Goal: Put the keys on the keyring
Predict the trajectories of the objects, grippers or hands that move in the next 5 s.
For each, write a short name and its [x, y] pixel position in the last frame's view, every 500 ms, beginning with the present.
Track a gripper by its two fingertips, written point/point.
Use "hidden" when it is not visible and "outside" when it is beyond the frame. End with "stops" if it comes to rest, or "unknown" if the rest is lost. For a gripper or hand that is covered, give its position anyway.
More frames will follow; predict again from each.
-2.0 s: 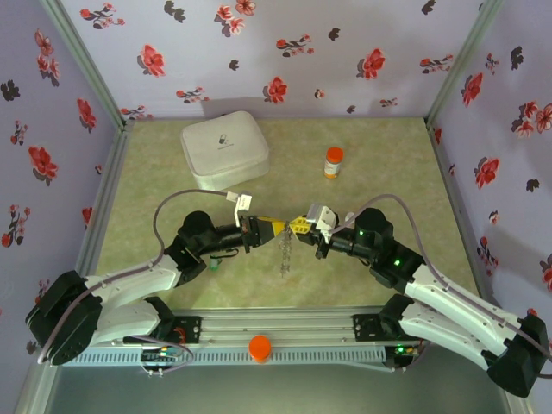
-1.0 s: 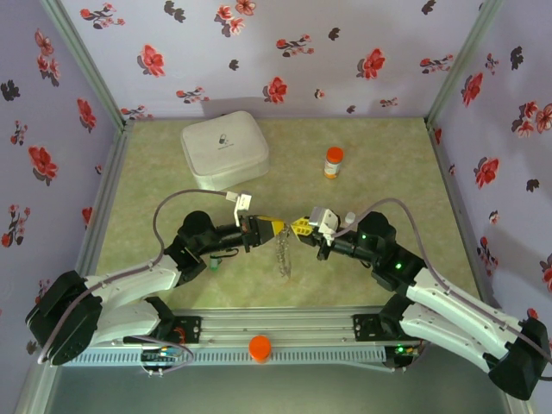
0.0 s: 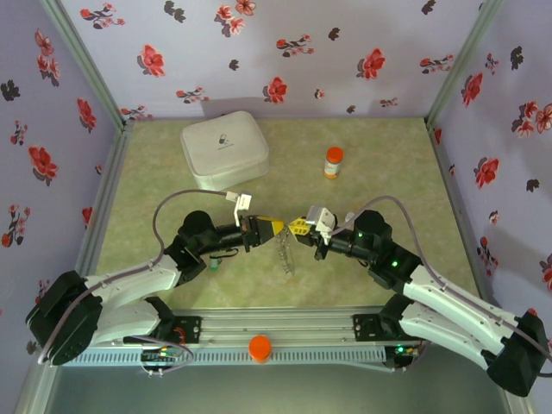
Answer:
large metal keyring: [285, 249] [284, 250] [279, 246] [278, 244] [281, 246] [285, 246] [284, 244] [281, 249] [276, 248] [271, 241] [267, 235]
key with black tag: [290, 229] [287, 230] [286, 236] [287, 239] [289, 240] [291, 243] [291, 243] [298, 248] [307, 254] [312, 256] [312, 256]
robot's left gripper: [283, 224]/[283, 224] [283, 223]/[283, 223] [282, 221]/[282, 221] [282, 220]/[282, 220] [281, 219]/[281, 219] [279, 218]/[279, 218] [277, 223]/[277, 223] [275, 222]/[275, 222] [268, 219]/[268, 219] [264, 216]/[264, 216] [258, 209]/[258, 209]
robot's right gripper: [291, 226]/[291, 226] [288, 227]/[288, 227] [288, 235]/[289, 235] [291, 235]/[292, 235] [291, 238]/[291, 238] [293, 243]/[293, 243] [297, 238]/[297, 238] [300, 237]/[301, 237] [307, 256]/[307, 256] [303, 248]/[311, 247] [282, 230]/[287, 232]

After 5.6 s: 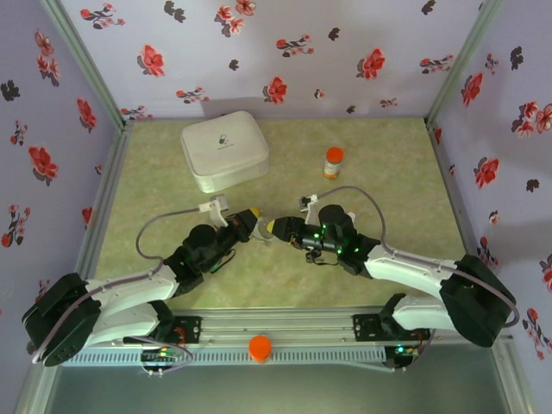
large metal keyring: [262, 228] [265, 226] [266, 226] [266, 227] [265, 226] [269, 233] [274, 236] [275, 236] [276, 236] [279, 232] [281, 244]
robot's left gripper: [257, 209]/[257, 209] [256, 209]/[256, 209] [257, 209]/[257, 209] [256, 209]/[256, 209] [255, 209]/[255, 209] [259, 220]/[259, 220] [261, 229]/[261, 229] [261, 230]/[261, 230] [256, 230]/[262, 234] [232, 209]/[246, 219] [257, 203]/[262, 211]
robot's right gripper: [269, 227]/[276, 230] [268, 218]/[274, 221] [268, 216]/[271, 218] [272, 211]/[272, 211] [275, 211]/[281, 214] [283, 203]/[295, 206] [272, 225]/[283, 232] [268, 231]/[273, 235] [272, 232]/[272, 232] [272, 211]/[272, 211] [272, 214]/[272, 214]

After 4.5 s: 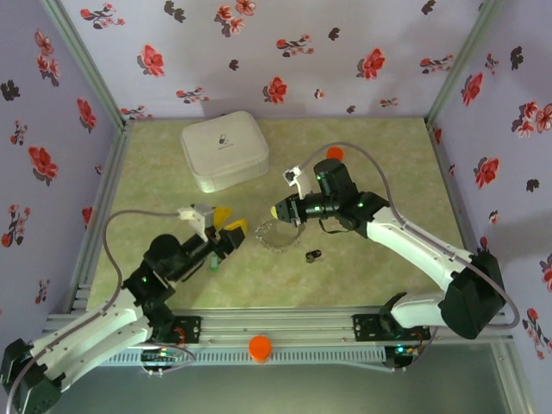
large metal keyring: [279, 232] [281, 244] [274, 232] [272, 241] [274, 242] [284, 245] [285, 247] [284, 248] [282, 245] [280, 246] [276, 247]
robot's left gripper: [232, 210]/[245, 220] [257, 203]/[262, 211] [276, 214]/[276, 226] [276, 221]/[277, 231] [276, 226]/[276, 226] [281, 229]/[281, 229] [283, 235]/[283, 235] [284, 235]/[284, 235] [260, 219]/[265, 230] [272, 226]/[273, 239] [275, 229]/[275, 238]
robot's right gripper: [273, 211]/[273, 211] [272, 214]/[272, 214] [270, 212]/[270, 212] [270, 217]/[270, 217] [271, 224]/[272, 218] [294, 230]/[297, 219] [289, 236]/[290, 227] [287, 234]/[287, 234] [288, 233]/[288, 233] [283, 232]/[283, 231] [280, 232]/[280, 232]

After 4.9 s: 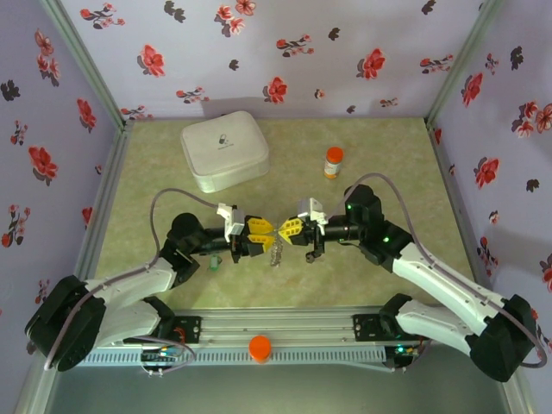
large metal keyring: [276, 246] [275, 251] [273, 245] [270, 238] stops
key with black tag: [313, 256] [313, 256] [313, 256] [313, 256] [313, 256] [313, 256] [312, 256] [311, 256] [308, 252] [299, 237] [289, 227]
robot's left gripper: [274, 229]/[275, 238] [276, 229]/[276, 235] [275, 232]/[275, 232] [273, 225]/[273, 225] [268, 217]/[268, 217] [268, 219]/[268, 219] stops
robot's right gripper: [280, 232]/[280, 232] [278, 234]/[278, 233] [283, 237]/[286, 223] [308, 237]/[318, 234] [309, 253]/[319, 253] [307, 253]/[313, 253] [309, 254]/[309, 254] [307, 249]/[307, 249] [303, 246]/[304, 246] [304, 246]/[304, 246] [296, 222]/[296, 222]

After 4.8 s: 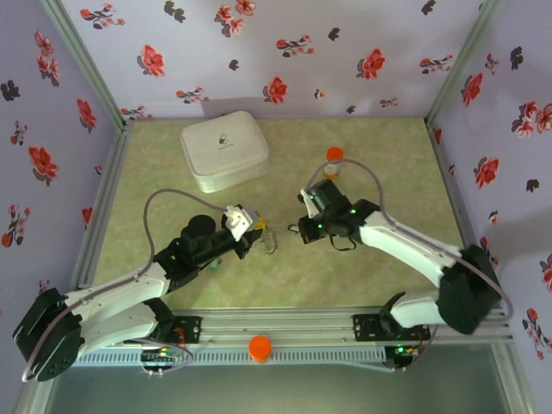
large metal keyring: [267, 235] [270, 235] [272, 238] [273, 239] [274, 239] [273, 237] [275, 238] stops
key with black tag: [294, 229] [284, 226] [279, 231] [277, 231] [277, 230] [277, 230] [277, 233] [278, 236] stops
robot's left gripper: [266, 222]/[266, 222] [270, 223]/[270, 223] [271, 227]/[271, 227] [273, 226]/[273, 226] [273, 227]/[273, 227] [273, 227]/[273, 227] [272, 228]/[272, 228] [274, 228]/[274, 228] [276, 228]/[276, 228] stops
robot's right gripper: [302, 230]/[302, 230] [287, 222]/[287, 222] [280, 226]/[280, 226] [277, 225]/[277, 225] [278, 223]/[278, 223] [279, 222]/[279, 222] [280, 225]/[283, 222] [291, 234]/[297, 222] [284, 242]/[287, 232] [283, 232]/[283, 232] [283, 240]/[284, 237]

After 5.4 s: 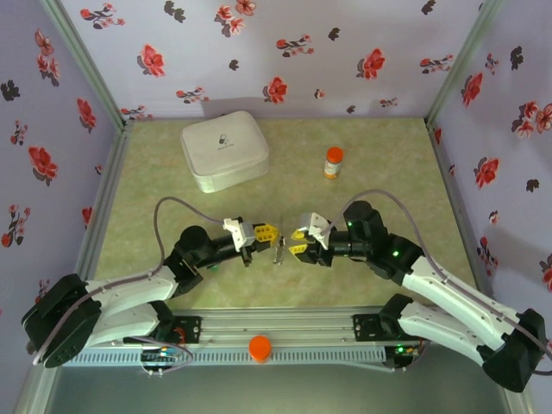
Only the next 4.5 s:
large metal keyring: [280, 241] [279, 247] [282, 250] [286, 253] [284, 256] stops
key with black tag: [284, 241] [284, 246] [286, 247] [289, 248] [288, 253] stops
robot's left gripper: [279, 232]/[279, 232] [282, 239]/[282, 239] [282, 238]/[282, 240] [278, 230]/[281, 241] [284, 243]/[285, 247] [285, 246]/[285, 246] [285, 244]/[285, 244] [282, 240]/[284, 248] [282, 239]/[283, 250] [283, 246]/[284, 249]
robot's right gripper: [291, 248]/[293, 238] [285, 238]/[287, 232] [285, 240]/[285, 240] [292, 237]/[292, 237] [288, 246]/[288, 245] [292, 242]/[293, 234] [287, 243]/[288, 237] [290, 243]/[290, 243] [291, 246]/[291, 246] [286, 248]/[286, 248]

